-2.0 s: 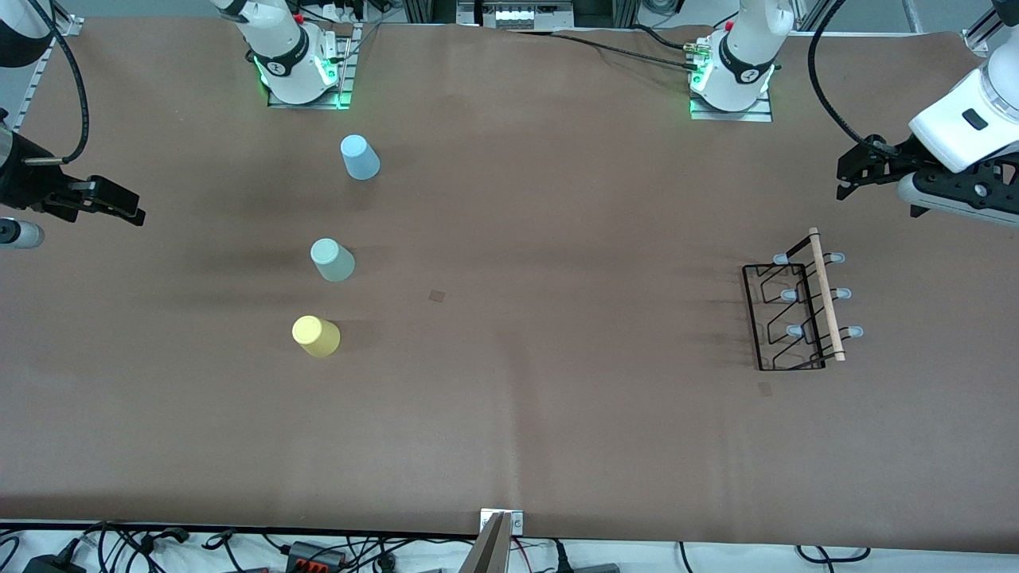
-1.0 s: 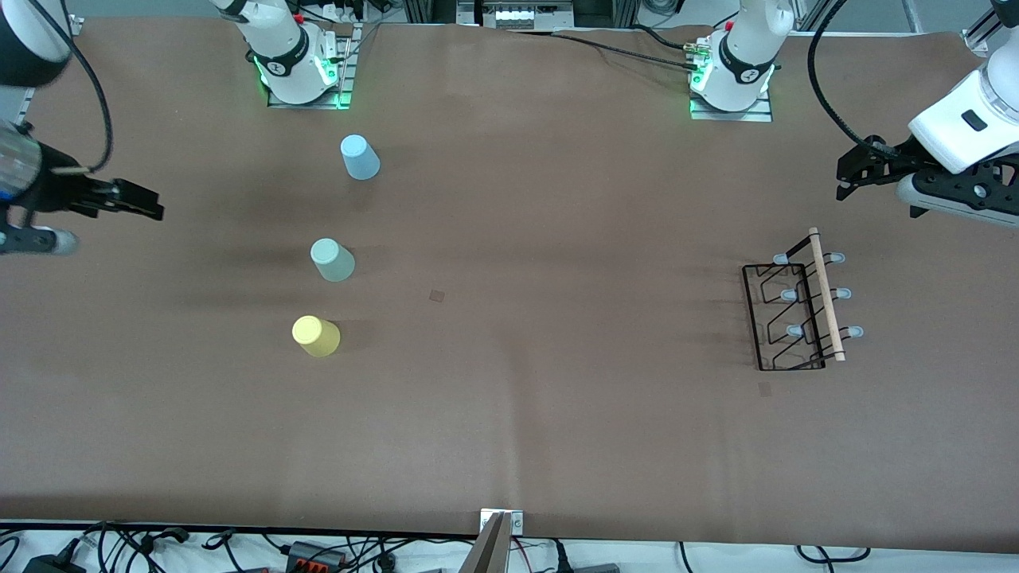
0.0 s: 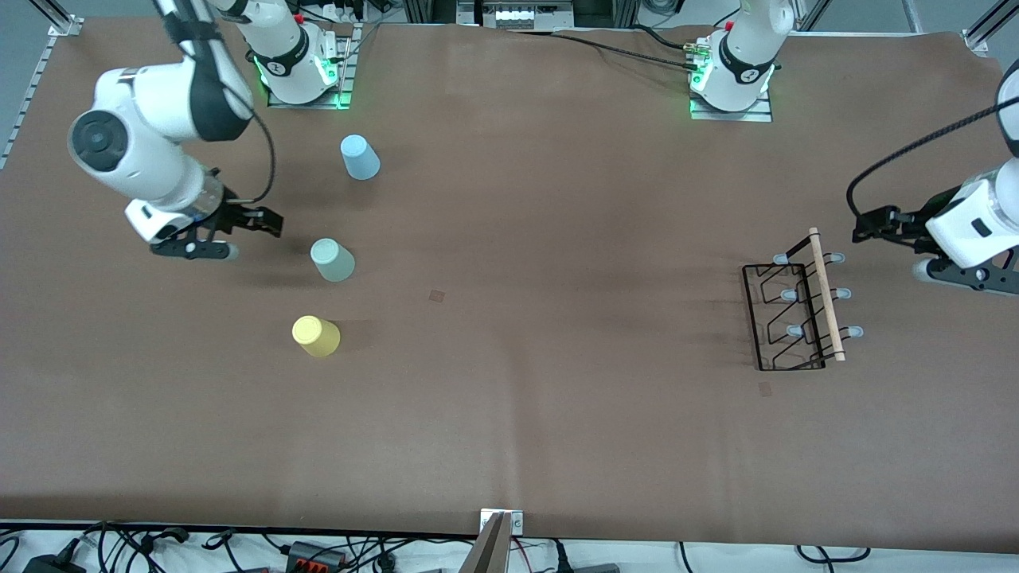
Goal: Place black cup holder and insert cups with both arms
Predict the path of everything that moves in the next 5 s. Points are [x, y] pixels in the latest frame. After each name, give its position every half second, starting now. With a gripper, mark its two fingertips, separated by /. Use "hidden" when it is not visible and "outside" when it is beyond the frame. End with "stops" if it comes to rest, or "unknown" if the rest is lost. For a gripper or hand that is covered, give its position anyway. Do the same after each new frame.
black wire cup holder with wooden handle: [801, 307] [801, 307] [801, 307] [801, 307] [801, 309] [808, 312] [710, 296] [649, 284] [597, 273] [545, 263] [545, 263]
pale green cup: [333, 259] [333, 259] [333, 259] [333, 259] [333, 259] [333, 259] [333, 259] [326, 251] [317, 241] [309, 231] [333, 225]
robot's left gripper: [856, 237]/[913, 247] [819, 285]/[871, 287] [805, 296]/[850, 299] [811, 298]/[834, 299] [818, 300]/[826, 300] [828, 303]/[837, 304] [728, 287]/[737, 288] [602, 260]/[610, 261] [551, 247]/[558, 248] [542, 246]/[550, 247] [540, 254]/[574, 258]
robot's right gripper: [230, 231]/[275, 233] [248, 239]/[293, 243] [274, 247]/[316, 257] [295, 251]/[335, 262] [301, 251]/[339, 262] [308, 250]/[345, 260] [312, 252]/[344, 260] [314, 254]/[342, 261] [307, 255]/[334, 262] [284, 221]/[316, 227] [296, 220]/[328, 225]

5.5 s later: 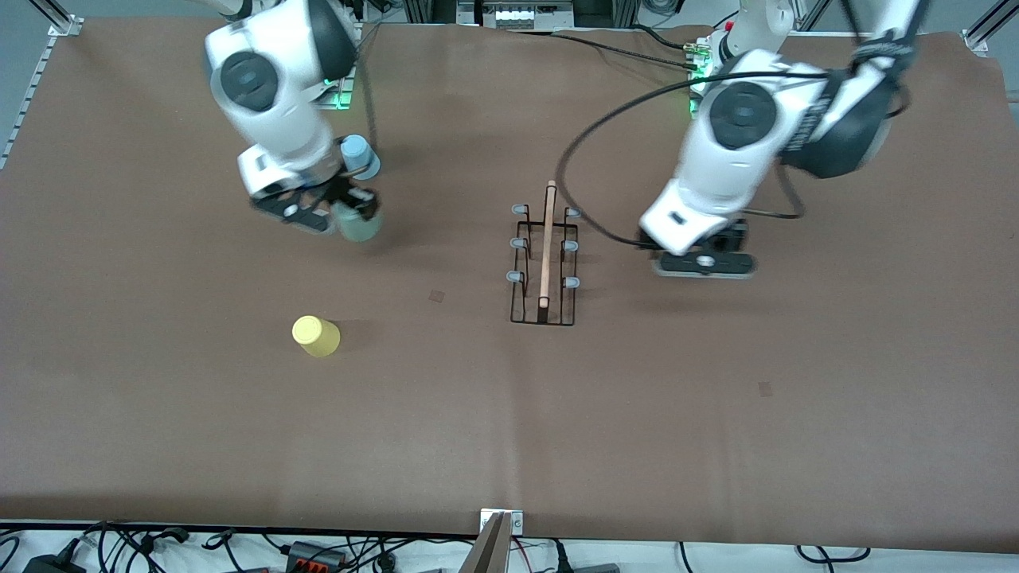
pale green cup: [357, 220] [489, 180] [527, 195] [524, 218] stops
yellow cup: [317, 336] [317, 336] [317, 336] [317, 336] [317, 336] [317, 336] [317, 336] [317, 336] [317, 337] [326, 326] [399, 284]
robot's left gripper: [659, 253]/[714, 255] [795, 239]/[855, 253] [886, 229]/[952, 238] [884, 211]/[952, 219] [877, 209]/[944, 217] stops
robot's right gripper: [341, 204]/[371, 215] [475, 162]/[501, 179] [512, 178]/[536, 196] [505, 179]/[536, 203] [433, 207]/[474, 230] [291, 283]/[339, 292] [289, 329]/[335, 324] [279, 336]/[324, 329] [290, 338]/[328, 332] [288, 336]/[319, 331] [384, 268]/[418, 274]

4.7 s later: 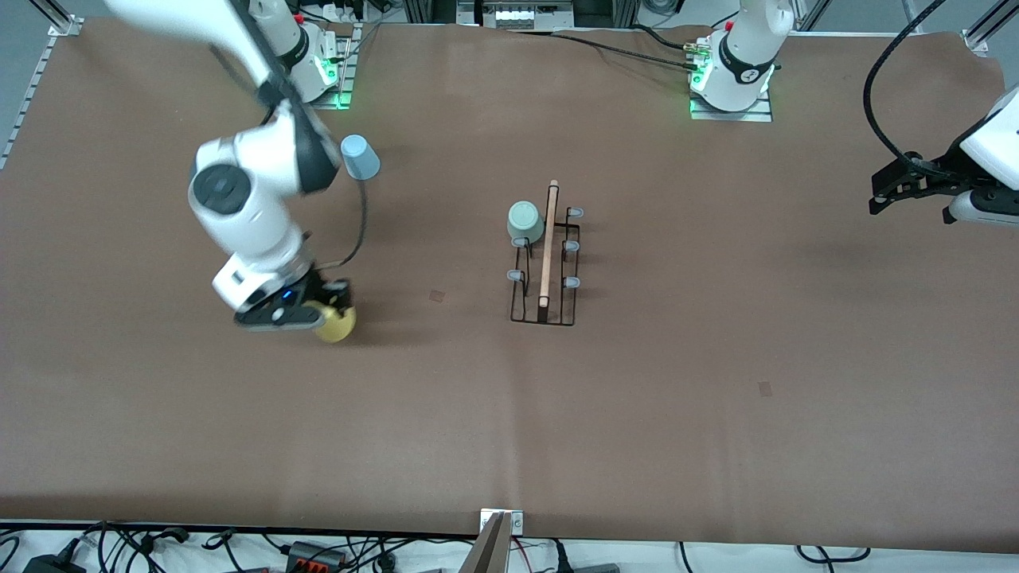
yellow cup: [331, 320] [441, 273] [495, 267] [511, 277] [517, 283] stops
robot's right gripper: [305, 317]/[339, 315] [433, 250]/[465, 260] [481, 257]/[511, 268] [491, 261]/[521, 272] [481, 264]/[523, 279] [348, 275]/[397, 293] [129, 225]/[187, 235] [17, 181]/[75, 198] [35, 190]/[95, 200] stops

